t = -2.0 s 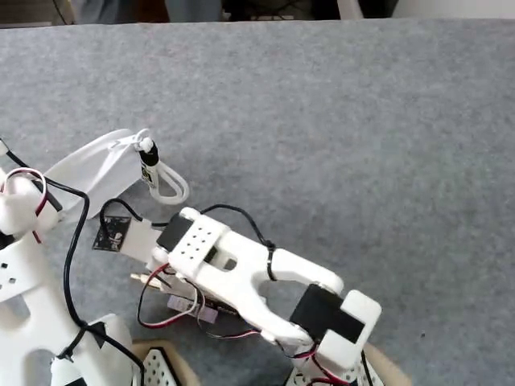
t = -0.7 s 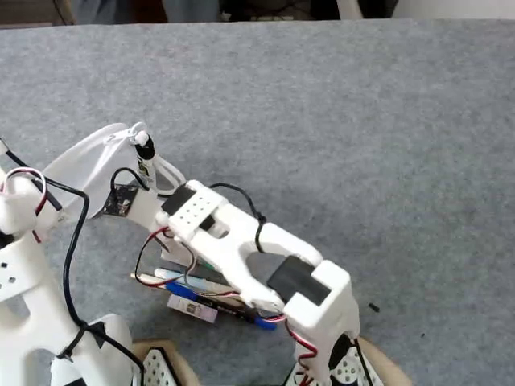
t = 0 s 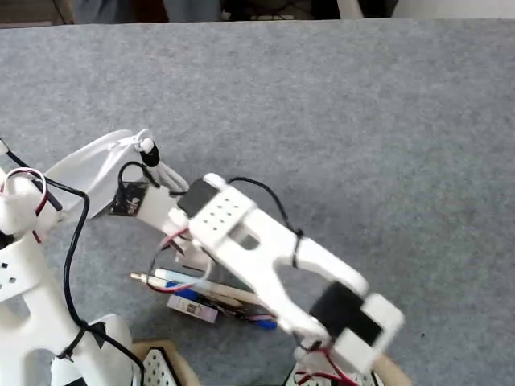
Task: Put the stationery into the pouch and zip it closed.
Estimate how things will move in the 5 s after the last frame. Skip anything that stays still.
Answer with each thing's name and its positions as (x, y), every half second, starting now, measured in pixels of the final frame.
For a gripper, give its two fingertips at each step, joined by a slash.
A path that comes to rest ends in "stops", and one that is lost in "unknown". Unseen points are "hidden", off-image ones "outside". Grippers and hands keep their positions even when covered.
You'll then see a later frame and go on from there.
white mesh zipper pouch: (95, 175) (95, 175) (121, 179) (148, 183) (169, 186) (169, 184) (169, 184) (169, 183) (169, 182) stops
green and white glue stick: hidden hidden hidden hidden (199, 126) (188, 120) (177, 134) (176, 140) (178, 144) (178, 151) (178, 154)
left gripper: (50, 211)/(55, 216) (50, 211)/(55, 216) (72, 204)/(76, 209) (95, 197)/(97, 203) (113, 192)/(114, 198) stops
right gripper: (196, 260)/(205, 241) (203, 257)/(216, 236) (194, 208)/(212, 188) (185, 159)/(208, 141) (176, 118)/(205, 100) (165, 113)/(200, 96) (156, 128)/(188, 114) (155, 136)/(186, 121) (156, 141)/(186, 120) (156, 148)/(184, 125) (155, 150)/(183, 127)

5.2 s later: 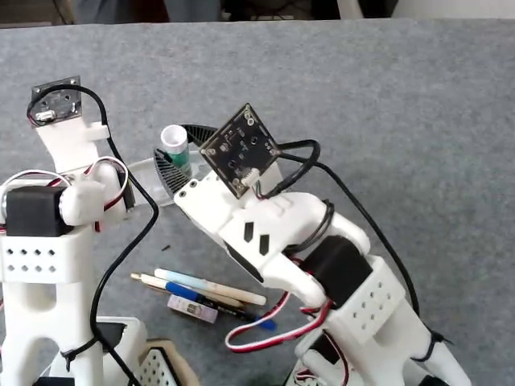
white mesh zipper pouch: (168, 179) (169, 182) (152, 179) (132, 174) (111, 170) (99, 169) (99, 169) (99, 169) (99, 169) (105, 169) (107, 169)
green and white glue stick: (178, 154) (177, 185) (165, 187) (150, 181) (136, 176) (125, 175) (125, 175) (125, 175) (125, 175) (131, 175) (133, 175)
beige pen with gold tip: (188, 290) (188, 290) (188, 290) (188, 290) (188, 290) (188, 286) (199, 269) (212, 272) hidden (267, 286) hidden
pastel blue and pink pen: (210, 286) (210, 286) hidden hidden hidden (210, 286) hidden hidden hidden (249, 314) (249, 313)
blue and black marker: (220, 306) (220, 306) (220, 306) (220, 306) (220, 306) (220, 309) (218, 315) stops
pale purple eraser: (192, 309) (192, 309) (192, 309) (192, 309) (192, 309) (190, 317) stops
left gripper: (113, 193)/(114, 199) (113, 193)/(114, 199) (99, 195)/(101, 201) (81, 196)/(84, 202) (63, 198)/(68, 204) (51, 201)/(56, 207) (51, 201)/(56, 207) (51, 201)/(56, 207) (51, 201)/(56, 207) (58, 199)/(63, 205) (60, 199)/(64, 204)
right gripper: (155, 150)/(183, 127) (165, 158)/(205, 120) (173, 197)/(208, 157) (179, 243)/(206, 206) (185, 288)/(203, 254) (187, 294)/(201, 267) (190, 272)/(199, 255) (194, 264)/(202, 251) (208, 250)/(216, 239) (208, 240)/(216, 227) (223, 271)/(238, 249)

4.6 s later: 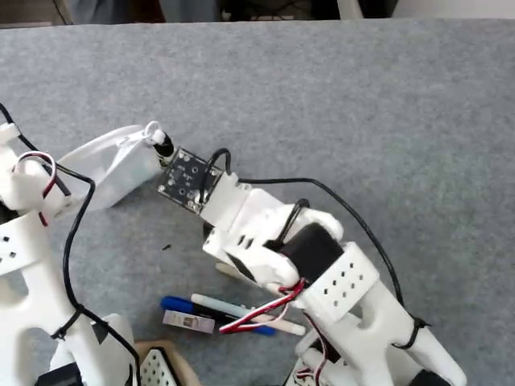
white mesh zipper pouch: (107, 169) (107, 169) (108, 168) (109, 168) (109, 168) (122, 169) (151, 169) (164, 165) (164, 165) (162, 166) (153, 166)
green and white glue stick: (133, 175) (133, 175) (133, 174) (134, 174) (134, 174) (134, 174) (137, 175) (151, 169) (155, 163) (155, 163) hidden
beige pen with gold tip: (267, 286) hidden hidden hidden hidden hidden (256, 149) (225, 112) (214, 112) (162, 98) (153, 100)
left gripper: (60, 199)/(64, 204) (60, 199)/(64, 204) (60, 198)/(65, 204) (61, 198)/(66, 203) (61, 198)/(66, 203) (72, 196)/(77, 202) (98, 190)/(101, 197) (111, 185)/(114, 192) (111, 187)/(114, 194) (109, 188)/(112, 195) (100, 192)/(104, 198)
right gripper: (208, 238)/(216, 224) (226, 280)/(244, 255) (236, 284)/(250, 265) (240, 281)/(249, 268) (239, 269)/(246, 259) (236, 217)/(245, 206) (230, 134)/(246, 121) (217, 89)/(242, 76) (204, 87)/(228, 76) (148, 73)/(168, 62) (140, 74)/(158, 63)

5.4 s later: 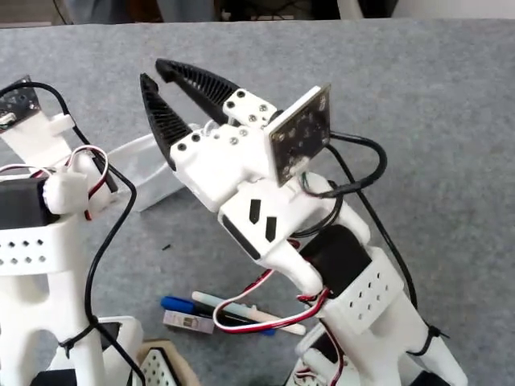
white mesh zipper pouch: (153, 166) (146, 164) (143, 163) (141, 163) (140, 162) (140, 162) (140, 162) (140, 162) (162, 171) (169, 176) (169, 179)
pastel blue and pink pen: (249, 313) (249, 313) hidden hidden hidden (249, 313) hidden hidden (241, 129) (189, 77) (173, 105)
left gripper: (100, 192)/(104, 198) (92, 192)/(96, 198) (88, 192)/(92, 198) (85, 192)/(90, 198) (84, 192)/(89, 198) (84, 192)/(89, 198) (84, 192)/(89, 198) (84, 192)/(89, 198) (104, 193)/(107, 199) (111, 194)/(114, 201) (112, 195)/(114, 201)
right gripper: (143, 75)/(158, 62) (185, 129)/(197, 119) (196, 200)/(208, 186) (200, 275)/(212, 255) (202, 312)/(213, 291) (207, 308)/(215, 291) (210, 279)/(216, 269) (211, 222)/(218, 213) (219, 132)/(238, 119) (182, 49)/(208, 38) (161, 72)/(185, 63)

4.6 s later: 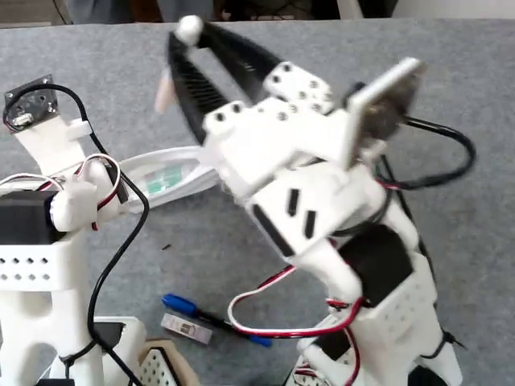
white mesh zipper pouch: (169, 177) (169, 179) (169, 179) (169, 179) (169, 179) (162, 176) (145, 172) (110, 171) (72, 178) (51, 185) (50, 185)
green and white glue stick: (161, 180) (161, 181) (161, 182) (161, 182) (161, 182) (154, 181) (135, 178) (103, 179) (68, 183) hidden hidden
pastel blue and pink pen: (175, 64) (174, 107) (180, 121) (180, 137) hidden hidden hidden hidden hidden hidden hidden
left gripper: (112, 195)/(114, 201) (112, 195)/(114, 201) (112, 195)/(114, 201) (112, 195)/(114, 201) (112, 195)/(114, 201) (106, 195)/(109, 201) (91, 197)/(95, 203) (63, 202)/(68, 207) (29, 212)/(34, 217) (10, 222)/(16, 227) (10, 222)/(15, 227)
right gripper: (172, 34)/(200, 23) (164, 77)/(188, 67) (175, 98)/(199, 86) (172, 114)/(196, 102) (175, 127)/(200, 107) (209, 178)/(233, 160) (211, 273)/(227, 253) (192, 312)/(204, 292) (192, 320)/(203, 301) (196, 320)/(203, 302) (200, 311)/(205, 300)

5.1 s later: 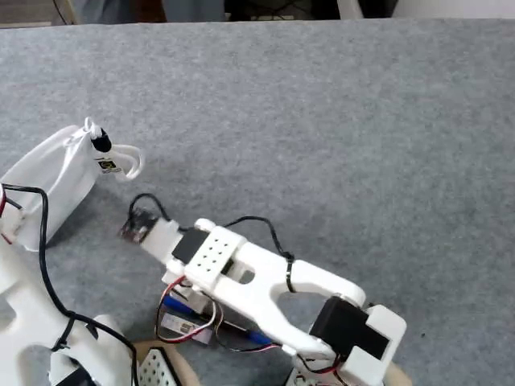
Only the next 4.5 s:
white mesh zipper pouch: (50, 185) (50, 185) (50, 185) (24, 189) (19, 190) (19, 190) (19, 190) (19, 190) (43, 181) (94, 174)
blue and black marker: (216, 320) (216, 320) hidden hidden hidden (223, 297) (222, 311) (221, 311) (216, 268) (213, 244)
pale purple eraser: (187, 328) (187, 328) (187, 328) (187, 328) (186, 330) (192, 306) (193, 321) (192, 337) stops
left gripper: (10, 222)/(15, 227) (10, 222)/(15, 227) (10, 222)/(15, 227) outside outside outside outside outside outside (48, 206)/(53, 211)
right gripper: (201, 309)/(206, 299) (185, 309)/(198, 293) (192, 326)/(206, 307) (193, 326)/(207, 307) (197, 326)/(206, 312) (204, 299)/(212, 288) (199, 302)/(208, 292) (195, 301)/(205, 291) (204, 255)/(213, 246) (214, 165)/(222, 160)

